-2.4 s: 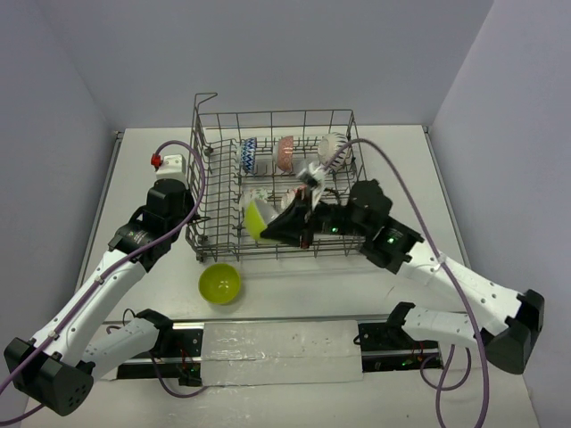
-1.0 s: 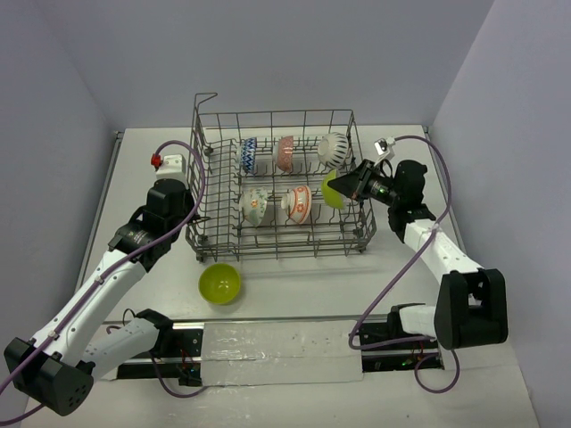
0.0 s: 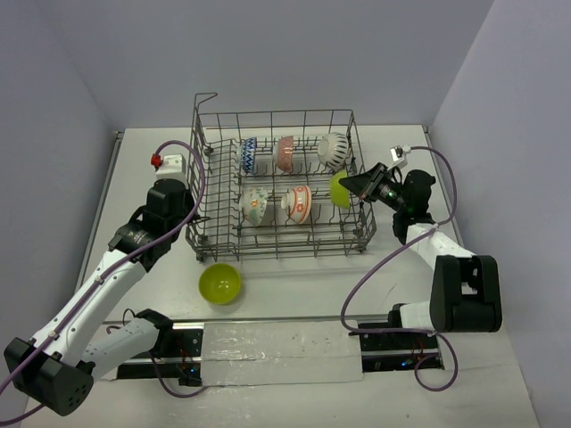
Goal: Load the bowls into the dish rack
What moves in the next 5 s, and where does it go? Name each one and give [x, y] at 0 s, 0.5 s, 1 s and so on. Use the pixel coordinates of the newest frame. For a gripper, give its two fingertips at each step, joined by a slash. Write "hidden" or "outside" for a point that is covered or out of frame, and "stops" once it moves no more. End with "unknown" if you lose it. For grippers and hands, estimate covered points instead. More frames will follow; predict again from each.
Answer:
lime green bowl: [342, 189] [344, 192] [346, 197] stops
right gripper: [339, 182]/[342, 179] [344, 183]/[348, 180] [351, 182]/[358, 180] [338, 190]/[347, 185] [259, 249]/[266, 229] [221, 307]/[218, 277] [212, 317]/[204, 289] [211, 314]/[202, 287] [214, 309]/[204, 286] [218, 306]/[207, 285] [217, 302]/[211, 285]

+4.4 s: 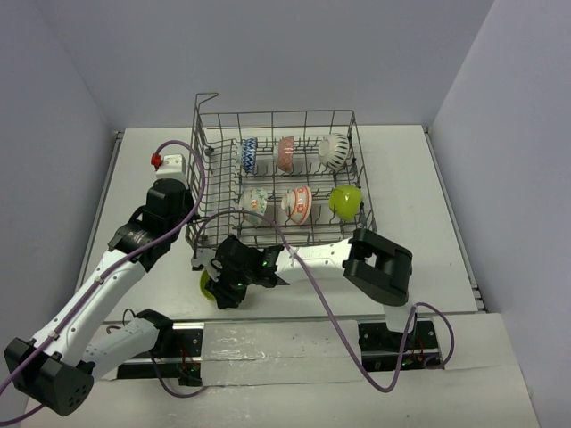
lime green bowl: [220, 284] [220, 284] [229, 285] [247, 232] [249, 184] [223, 171] [217, 185] [213, 184] [213, 190] [215, 194] [218, 195]
right gripper: [219, 308]/[207, 286] [213, 301]/[205, 282] [229, 304]/[232, 297] [242, 248]/[248, 243] [236, 189]/[242, 185] [210, 169]/[214, 167] [203, 181]/[208, 178] [199, 181]/[205, 177] [202, 185]/[207, 181] [204, 188]/[209, 185] [210, 190]/[215, 185]

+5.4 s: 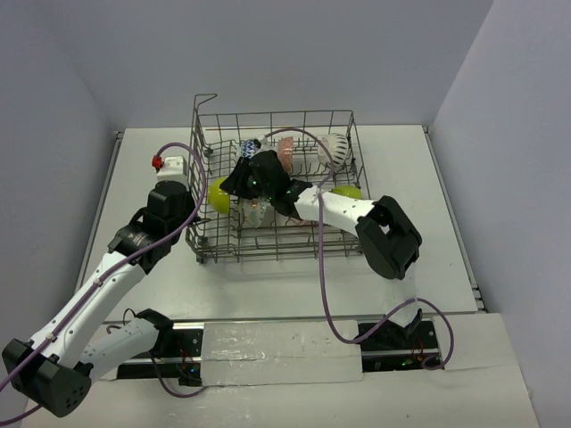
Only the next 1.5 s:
left gripper: [185, 194]/[192, 194] [185, 194]/[192, 194] [185, 194]/[192, 194] [141, 188]/[182, 181]
right gripper: [219, 187]/[228, 185] [230, 185]/[247, 189] [235, 186]/[258, 187] [298, 191]/[319, 195]

